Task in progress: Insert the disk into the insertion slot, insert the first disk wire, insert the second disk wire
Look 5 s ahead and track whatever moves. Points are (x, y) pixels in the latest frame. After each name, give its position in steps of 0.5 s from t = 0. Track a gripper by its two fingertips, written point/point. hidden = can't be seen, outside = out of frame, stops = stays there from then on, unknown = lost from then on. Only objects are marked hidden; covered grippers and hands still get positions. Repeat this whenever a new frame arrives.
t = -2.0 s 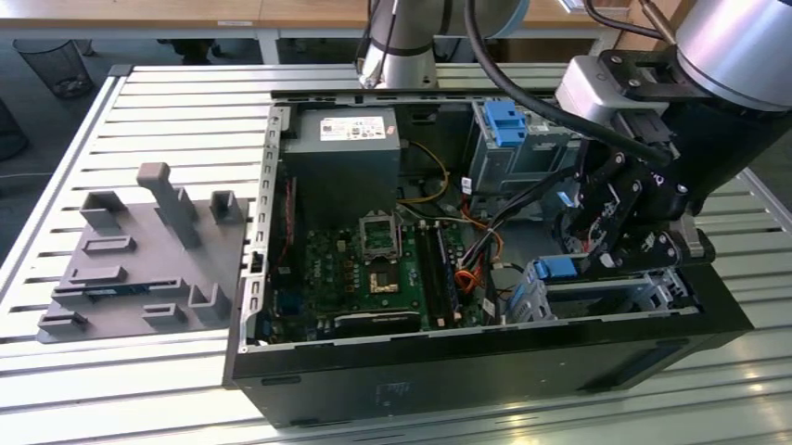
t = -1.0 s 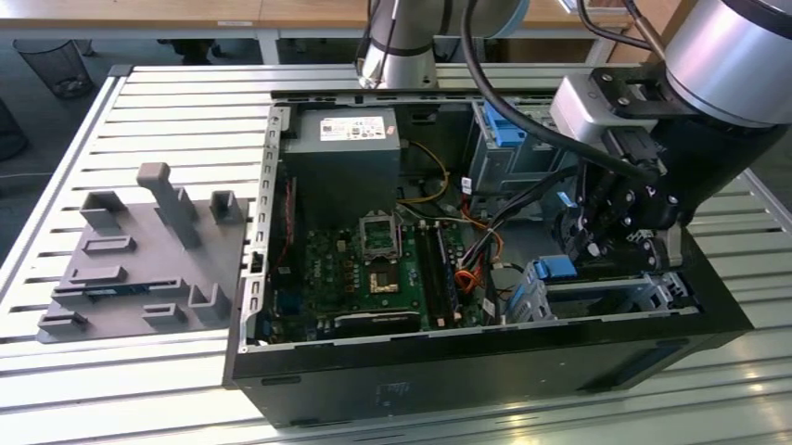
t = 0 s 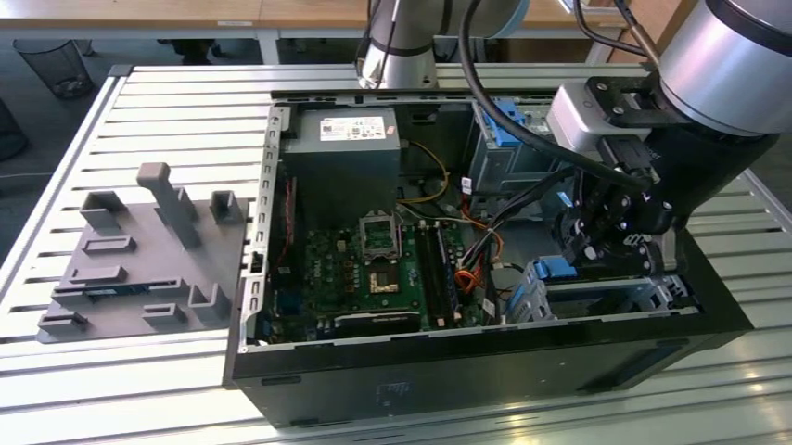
gripper: (576, 259)/(576, 259) (576, 259)/(576, 260) (577, 259)/(578, 260) (579, 259)/(579, 260) (580, 259)/(580, 260) (582, 259)/(582, 260) (585, 259)/(585, 259) (586, 259)/(587, 260) (587, 259)/(587, 260) (589, 256)/(589, 257) (591, 252)/(591, 253)

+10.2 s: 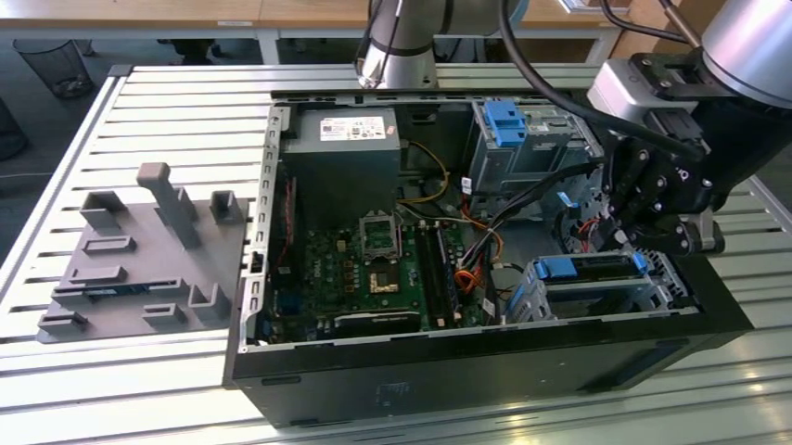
gripper: (603, 244)/(604, 245) (604, 244)/(604, 244) (605, 243)/(605, 243) (606, 240)/(606, 240) (608, 235)/(609, 235) (610, 231)/(611, 232) (616, 226)/(616, 226) (617, 225)/(617, 225) (620, 223)/(620, 223) stops

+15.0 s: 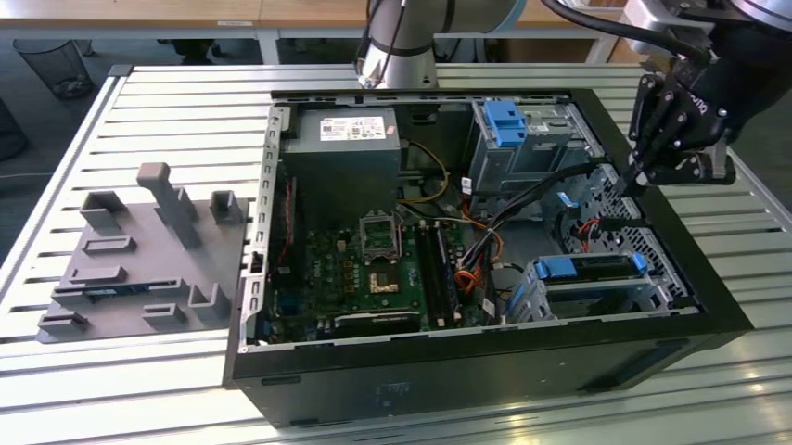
gripper: (626, 192)/(626, 193) (626, 193)/(626, 194) (625, 198)/(625, 199) (621, 201)/(623, 206) (615, 199)/(623, 219) (612, 202)/(622, 228) (608, 209)/(617, 234) (607, 214)/(613, 233) (609, 221)/(610, 226) stops

